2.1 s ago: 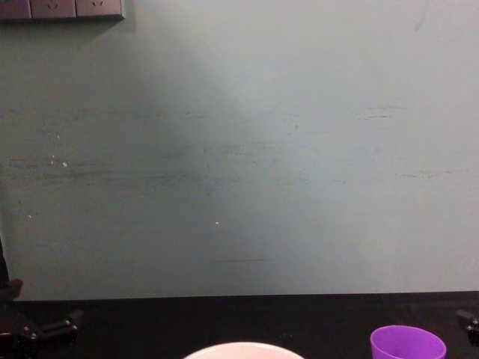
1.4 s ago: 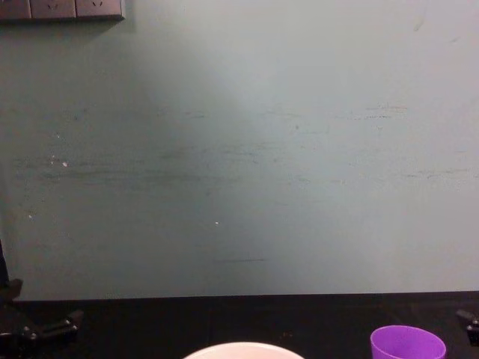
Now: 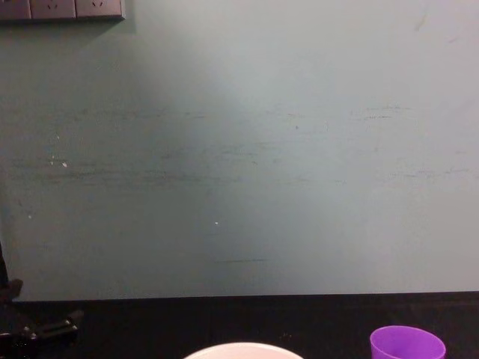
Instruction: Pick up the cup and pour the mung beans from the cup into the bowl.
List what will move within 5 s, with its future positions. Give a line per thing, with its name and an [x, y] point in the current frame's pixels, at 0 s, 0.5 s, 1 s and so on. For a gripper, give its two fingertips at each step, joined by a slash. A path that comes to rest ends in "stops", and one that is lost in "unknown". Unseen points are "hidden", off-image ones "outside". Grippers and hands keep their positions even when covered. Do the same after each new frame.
purple plastic cup: [408, 350] [408, 350] [407, 350] [406, 350] [404, 349] [402, 348] [401, 347] [401, 347] [401, 346] [410, 296] [420, 232]
right gripper: outside outside [393, 358]/[441, 350] [372, 358]/[422, 341] [366, 358]/[415, 337] [363, 358]/[412, 334] [362, 357]/[410, 334] [363, 356]/[410, 336] [364, 355]/[410, 337] [371, 293]/[418, 279] [379, 217]/[428, 206]

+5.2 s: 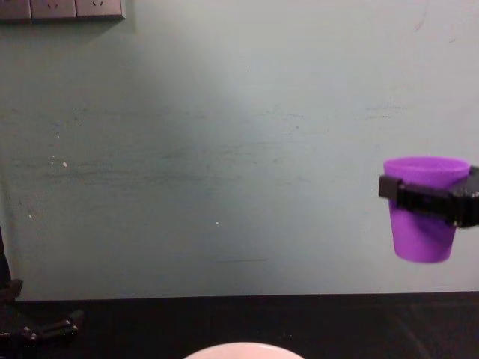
purple plastic cup: [424, 207] [426, 182] stops
right gripper: [382, 186]/[433, 177] [383, 160]/[434, 153] stops

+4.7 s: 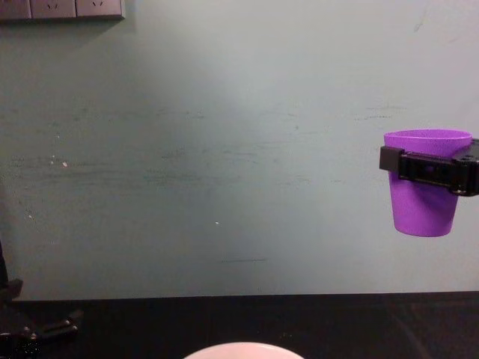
purple plastic cup: [426, 181] [426, 181] [426, 181] [426, 181] [426, 181] [426, 181] [426, 181] [422, 183] [403, 208] [372, 252] [343, 281]
right gripper: [383, 158]/[434, 151] [383, 158]/[434, 151] [383, 158]/[434, 151] [383, 158]/[434, 151] [383, 158]/[434, 151] [383, 158]/[434, 151] [383, 158]/[434, 151] [379, 161]/[429, 153] [360, 198]/[406, 173] [332, 262]/[367, 213] [312, 304]/[329, 246]

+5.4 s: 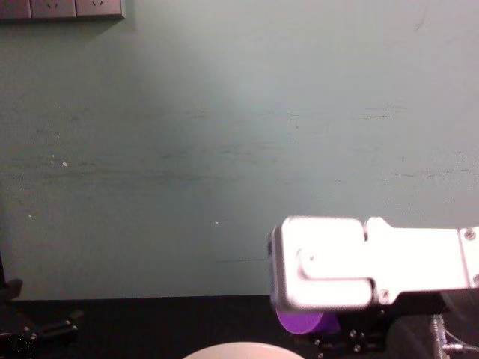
purple plastic cup: [320, 305] [313, 299] [311, 295] [308, 294] [301, 293] [304, 281] [322, 264] [365, 227] [387, 244] [408, 261] [408, 293]
mung beans: hidden [310, 313] [297, 322] [290, 331] hidden hidden hidden hidden hidden hidden hidden
right gripper: [296, 337]/[299, 271] [298, 338]/[280, 274] [301, 336]/[271, 271] [302, 337]/[264, 274] [302, 337]/[253, 280] [308, 325]/[253, 275] [314, 307]/[278, 246] [329, 252]/[351, 188] [348, 253]/[383, 207] [367, 254]/[415, 226] [369, 279]/[419, 258]

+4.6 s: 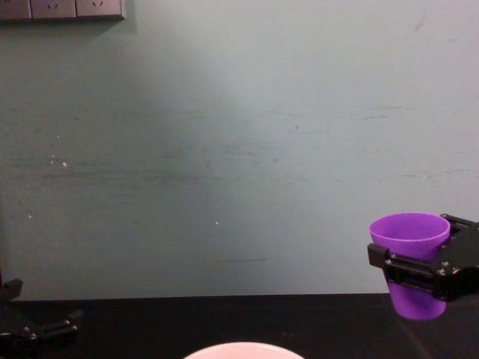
purple plastic cup: [412, 264] [407, 300] [392, 326] [379, 337] [378, 339] [379, 342] stops
right gripper: [371, 254]/[421, 230] [369, 285]/[419, 265] [355, 318]/[403, 300] [344, 339]/[390, 319] [340, 341]/[389, 320] [339, 343]/[386, 315] [347, 313]/[397, 289] [413, 280]/[449, 260] [468, 276]/[478, 257] [478, 281]/[478, 260] [478, 280]/[478, 260]

